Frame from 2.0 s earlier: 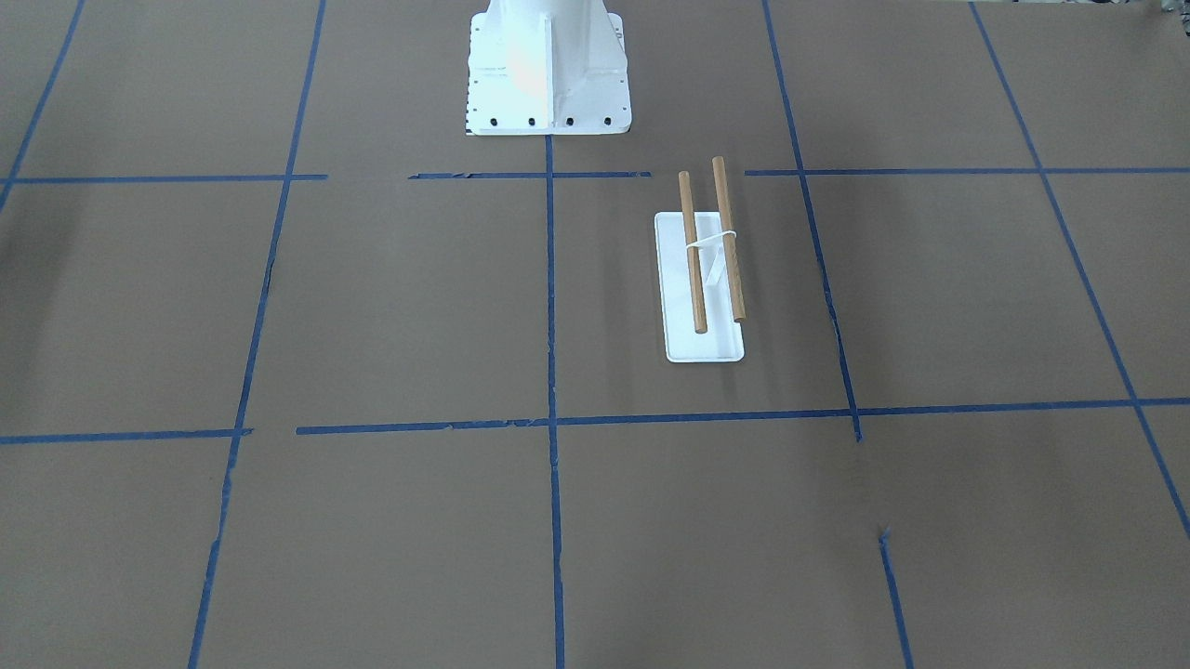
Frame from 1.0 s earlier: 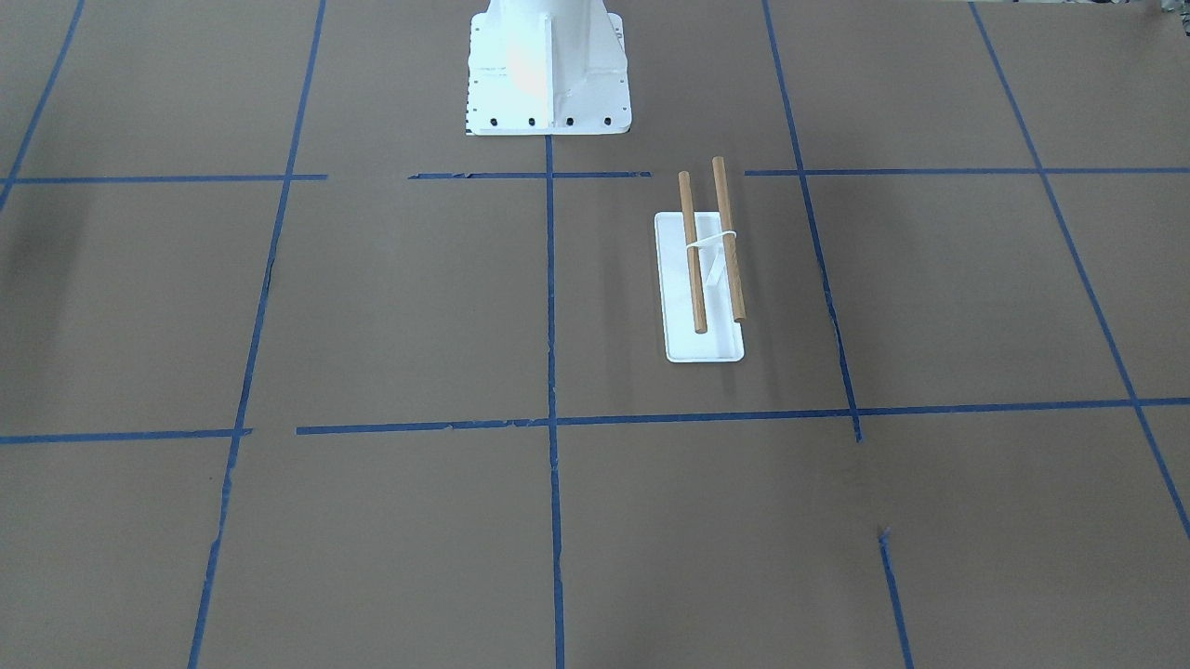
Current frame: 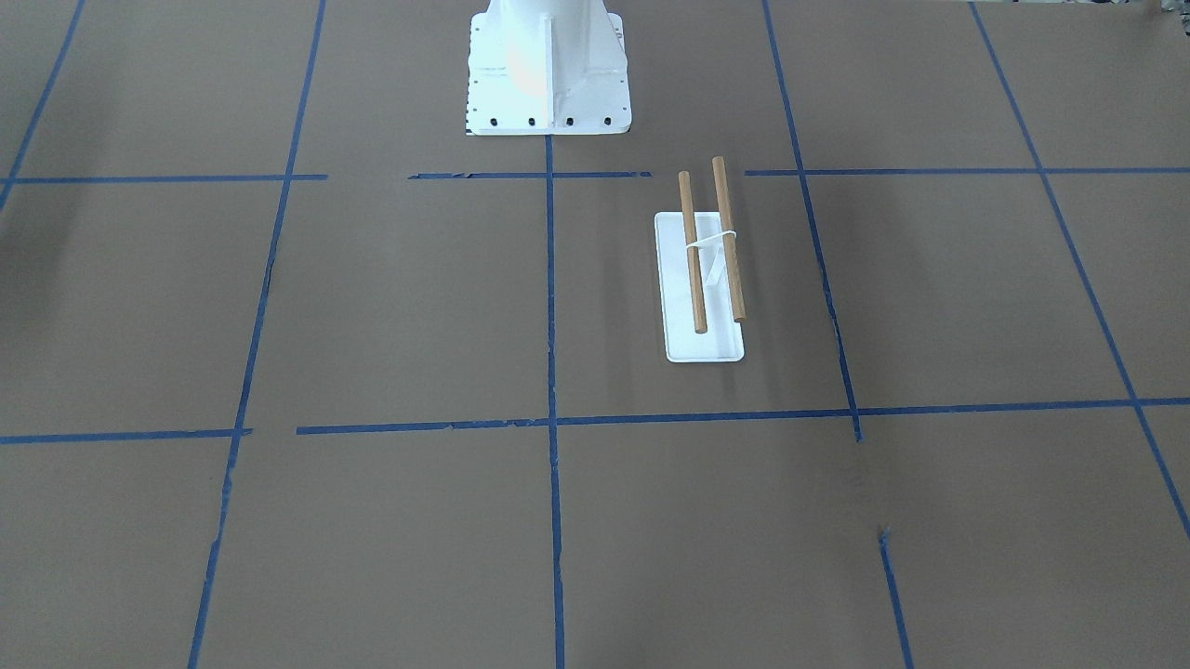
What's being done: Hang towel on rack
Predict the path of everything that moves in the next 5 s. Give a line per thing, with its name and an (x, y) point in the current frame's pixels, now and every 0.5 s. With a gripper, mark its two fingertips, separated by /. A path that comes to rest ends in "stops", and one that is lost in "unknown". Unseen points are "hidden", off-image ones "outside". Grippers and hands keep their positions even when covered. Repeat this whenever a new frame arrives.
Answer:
purple towel: hidden hidden hidden hidden hidden hidden (131, 435) (305, 381) (444, 327) (517, 284) (541, 259)
robot's left gripper: outside outside outside outside outside outside outside/(1108, 303) (935, 307)/(874, 302) (723, 266)/(667, 278) (635, 257)/(580, 275) (620, 257)/(567, 278)
robot's right gripper: outside outside outside outside outside outside (94, 414)/(88, 418) (278, 360)/(273, 364) (412, 300)/(408, 304) (490, 242)/(487, 246) (513, 220)/(510, 224)

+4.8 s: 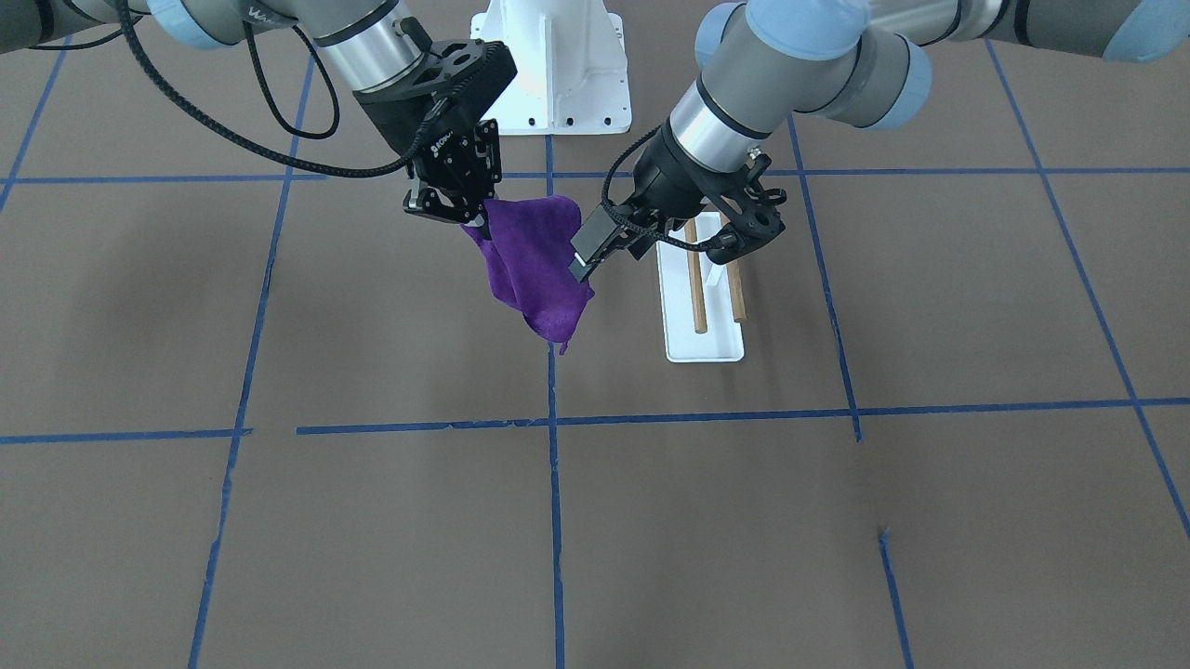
purple towel: (535, 264) (550, 251) (552, 249) (551, 249) (558, 276) (590, 289) (628, 291) (684, 277) (717, 269) (708, 274) (701, 279)
robot's left gripper: (624, 256)/(570, 277) (617, 259)/(567, 279) (590, 272)/(582, 275) (589, 272)/(587, 273) (589, 272)/(588, 272) (596, 272)/(595, 272) (659, 253)/(657, 254) (742, 256)/(741, 256) (819, 261)/(817, 261) (843, 265)/(813, 264) (952, 283)/(884, 269)
robot's right gripper: (508, 226)/(505, 230) (516, 217)/(514, 221) (517, 216)/(514, 220) (514, 216)/(511, 220) (508, 218)/(497, 232) (470, 216)/(419, 265) (366, 259)/(294, 305) (193, 322)/(100, 361) (8, 362)/outside outside outside

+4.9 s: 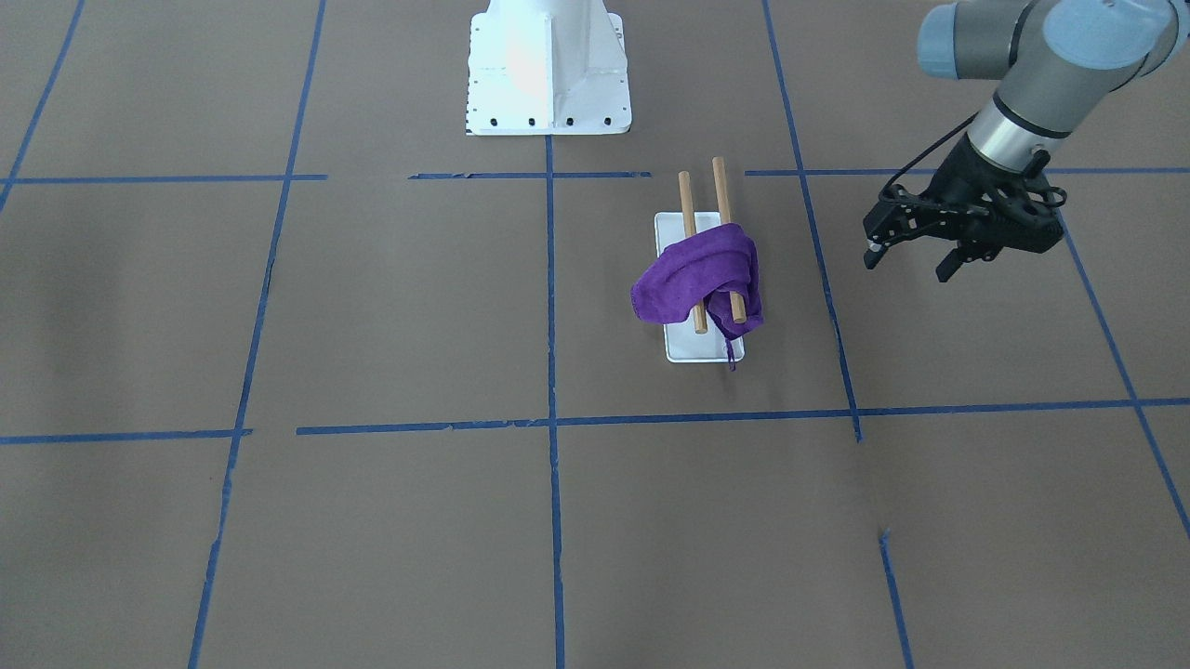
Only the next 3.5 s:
robot's left gripper: (934, 279)/(868, 266) (1161, 305)/(1075, 286) outside outside stops

